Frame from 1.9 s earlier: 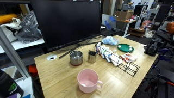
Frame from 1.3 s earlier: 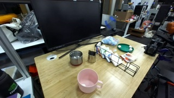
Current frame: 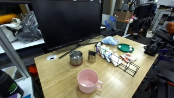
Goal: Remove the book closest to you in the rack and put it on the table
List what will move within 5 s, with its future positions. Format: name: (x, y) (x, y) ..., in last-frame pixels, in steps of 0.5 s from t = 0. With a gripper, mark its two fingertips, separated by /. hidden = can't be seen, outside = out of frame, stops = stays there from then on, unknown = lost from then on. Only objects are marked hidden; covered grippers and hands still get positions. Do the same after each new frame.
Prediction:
gripper: (144, 37)/(136, 39) (144, 36)/(137, 38) (138, 41)/(128, 41) (124, 43)/(113, 41) (123, 43)/(111, 41) (121, 44)/(110, 41) (117, 47)/(109, 44) (118, 49)/(109, 46) (118, 49)/(110, 46) (119, 47)/(110, 45) (117, 47)/(108, 46)

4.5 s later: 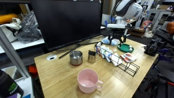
gripper: (120, 47)/(110, 45) (117, 47)/(108, 46) (117, 47)/(108, 47) (117, 48)/(109, 48) (118, 50)/(109, 50) (118, 51)/(109, 51) (120, 53)/(112, 54) (120, 54)/(112, 55) stops

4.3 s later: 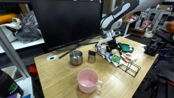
gripper: (121, 55)/(112, 56) (121, 55)/(112, 56) (121, 55)/(112, 56) (121, 55)/(112, 56) (121, 55)/(112, 56) (122, 54)/(114, 55) (123, 54)/(115, 55) (123, 54)/(115, 55) (123, 55)/(115, 55) stops

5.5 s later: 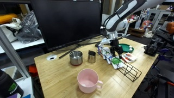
white book with green circle: (117, 62) (117, 62) (117, 62) (117, 61) (117, 60) (117, 59) (118, 59) (119, 59) (120, 56) (120, 50) (119, 43)
black wire rack: (118, 63) (118, 63) (116, 61) (114, 60) (114, 60) stops
white book with blue circle: (110, 58) (110, 58) (109, 58) (108, 57) stops
white book with teal circle: (106, 53) (105, 53) (103, 53) (102, 53) stops
gripper: (121, 59)/(115, 58) (118, 62)/(116, 62) (118, 62)/(117, 62) (118, 61)/(117, 60) (119, 60)/(118, 60) (117, 60)/(116, 59) (117, 60)/(117, 59) (119, 60)/(119, 59) (120, 58)/(120, 57) (120, 53)/(120, 53) (120, 44)/(120, 43)

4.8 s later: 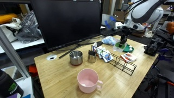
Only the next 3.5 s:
white book with green circle: (120, 46) (118, 40) (114, 42) (111, 45) (110, 48) (110, 49) stops
gripper: (120, 47)/(120, 46) (118, 41)/(118, 40) (114, 42)/(114, 42) (111, 46)/(111, 45) (110, 48)/(110, 48) (110, 49)/(110, 49) (110, 50)/(110, 48) (110, 50)/(109, 46)

